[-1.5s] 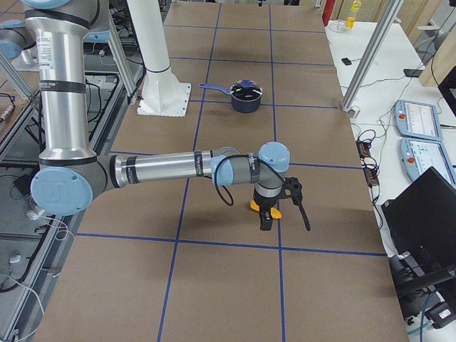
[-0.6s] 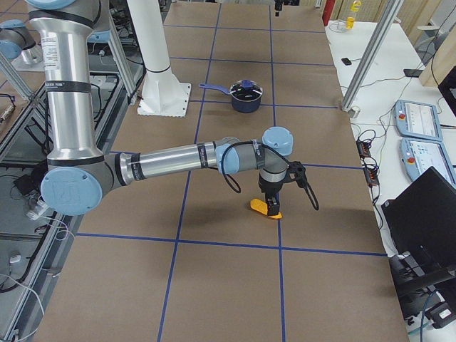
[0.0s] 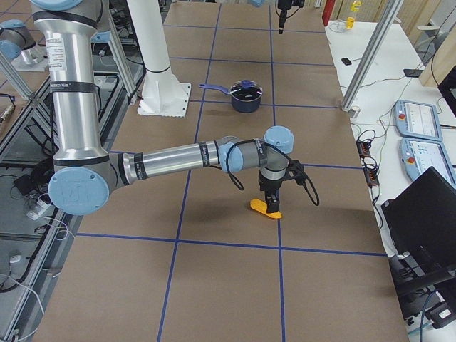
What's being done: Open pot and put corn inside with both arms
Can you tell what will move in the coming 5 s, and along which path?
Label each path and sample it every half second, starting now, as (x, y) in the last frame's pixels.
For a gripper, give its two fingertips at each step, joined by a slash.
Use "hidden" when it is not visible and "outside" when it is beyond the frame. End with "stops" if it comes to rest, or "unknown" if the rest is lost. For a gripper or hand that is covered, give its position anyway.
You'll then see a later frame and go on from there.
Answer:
yellow corn cob: (266, 209) (266, 209) (266, 209) (266, 209) (266, 209) (266, 209) (266, 209) (265, 210) (265, 211) (269, 199) (274, 181)
right gripper: (273, 213)/(271, 207) (272, 215)/(271, 208) (271, 216)/(272, 209) (272, 219)/(273, 211) (272, 220)/(274, 213) (269, 220)/(271, 212) (268, 219)/(270, 212) (268, 218)/(269, 212) (267, 217)/(268, 212) (271, 204)/(271, 199) (276, 187)/(276, 182)
left gripper: (281, 34)/(281, 31) (274, 50)/(274, 47) (266, 65)/(266, 62) (261, 75)/(261, 71) (259, 77)/(259, 73) (259, 77)/(259, 73) (259, 77)/(259, 73) (259, 77)/(259, 73) (259, 77)/(259, 73) (256, 79)/(256, 76) (252, 82)/(252, 79)

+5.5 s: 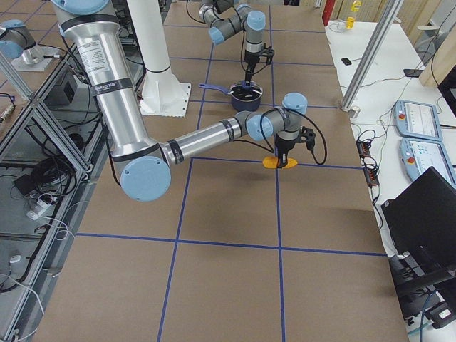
yellow corn cob: (279, 162) (280, 154) (280, 147) (278, 136) (269, 117) (260, 98) (251, 88) (249, 91) (247, 94) stops
glass lid with blue knob: (247, 88) (246, 88) (245, 88) (247, 86) (254, 75) (260, 65) (265, 55) (263, 54) stops
right gripper: (281, 167)/(281, 162) (281, 159)/(281, 154) (281, 152)/(281, 147) (279, 141)/(279, 136) (270, 122)/(270, 117) (260, 103)/(260, 98) (250, 91)/(250, 86) (250, 89)/(250, 84) (250, 86)/(250, 81) (252, 86)/(252, 81) (259, 89)/(259, 84)
left gripper: (247, 85)/(248, 82) (246, 86)/(247, 82) (245, 86)/(245, 83) (245, 84)/(246, 81) (252, 73)/(253, 70) (260, 62)/(260, 59) (266, 51)/(267, 48) (264, 50)/(265, 47) (262, 49)/(263, 46) (263, 45)/(263, 42) (267, 37)/(267, 33)

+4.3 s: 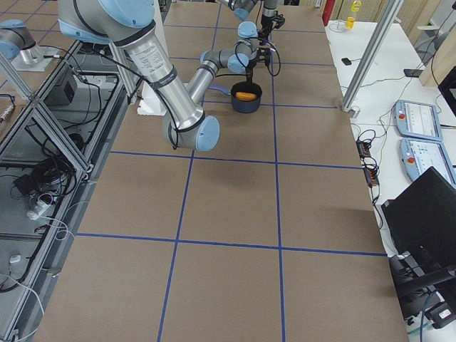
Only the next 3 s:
right gripper: (249, 85)/(249, 80) (256, 88)/(256, 83) (263, 90)/(263, 86) (270, 93)/(270, 89) (283, 124)/(282, 120) (283, 162)/(282, 157) (281, 202)/(281, 196)
left gripper: (261, 48)/(261, 45) (265, 40)/(266, 37) (270, 32)/(270, 29) (274, 23)/(274, 20) outside outside outside

